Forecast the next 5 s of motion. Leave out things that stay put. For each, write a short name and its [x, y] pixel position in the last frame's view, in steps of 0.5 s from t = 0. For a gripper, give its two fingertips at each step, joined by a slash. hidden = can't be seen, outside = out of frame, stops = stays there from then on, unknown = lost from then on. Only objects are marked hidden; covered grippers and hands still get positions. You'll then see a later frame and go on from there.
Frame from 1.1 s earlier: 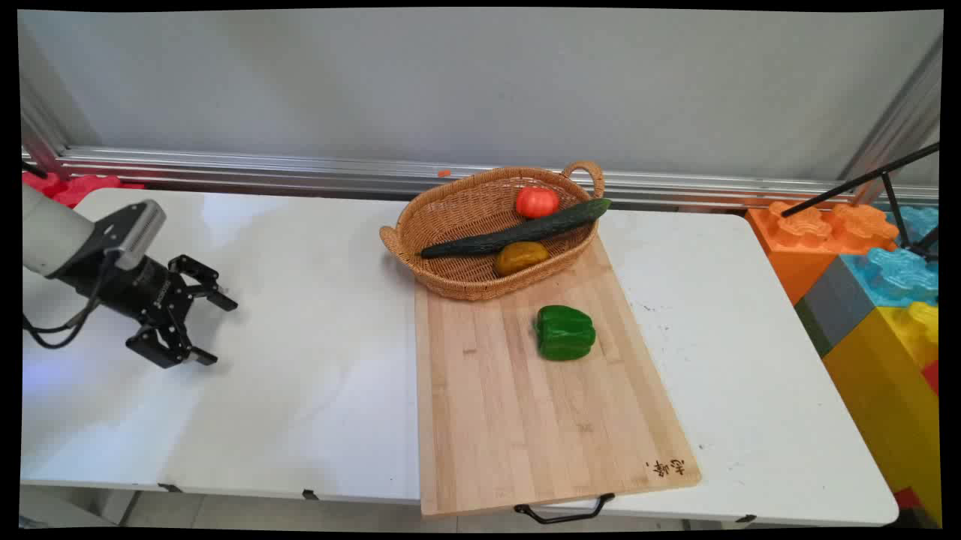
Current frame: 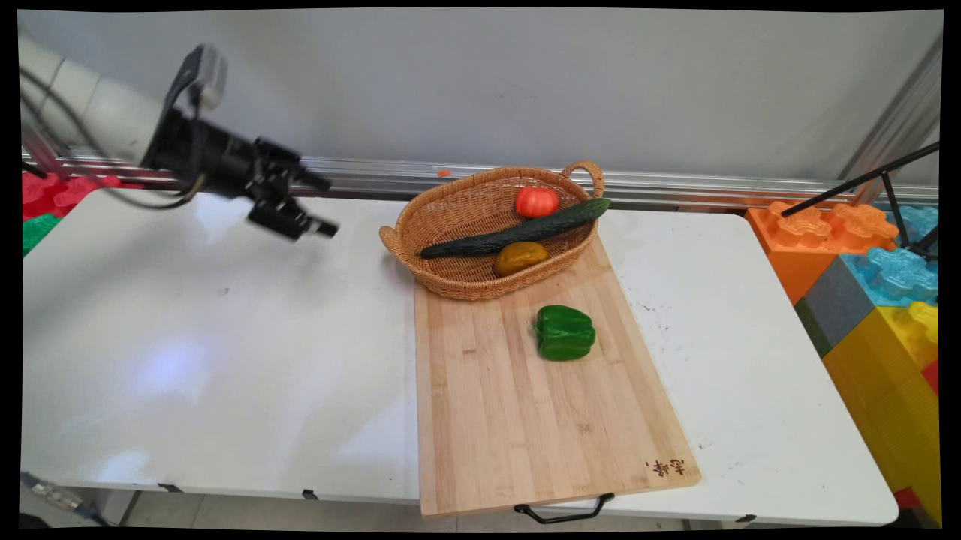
dark green cucumber: [520, 233] [520, 233] [520, 233] [520, 233] [520, 233] [520, 233] [520, 233] [520, 231] [524, 204] [531, 179] [536, 240]
black robot gripper: [330, 186]/[336, 231] [397, 149]/[413, 189] [466, 146]/[488, 181] [507, 166]/[529, 198] [522, 192]/[539, 221] [531, 206]/[546, 235] [539, 214]/[550, 237] [540, 216]/[550, 236] [546, 189]/[555, 209] [556, 165]/[565, 187] [562, 227]/[571, 250]

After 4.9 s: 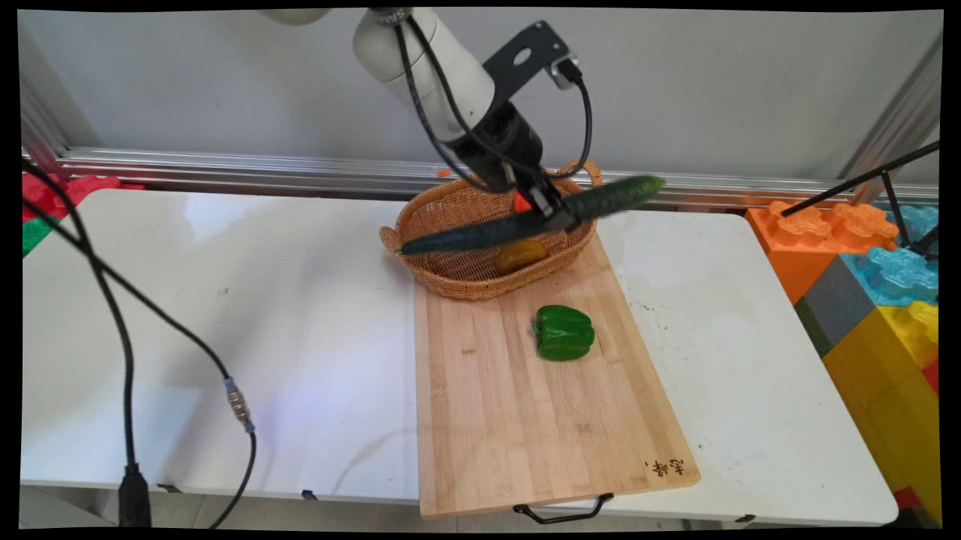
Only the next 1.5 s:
dark green cucumber: [536, 220] [535, 294] [542, 342] [549, 388]
black robot gripper: [563, 206]/[572, 228] [560, 286]/[569, 311] [567, 334]/[576, 358] [575, 380]/[584, 403]

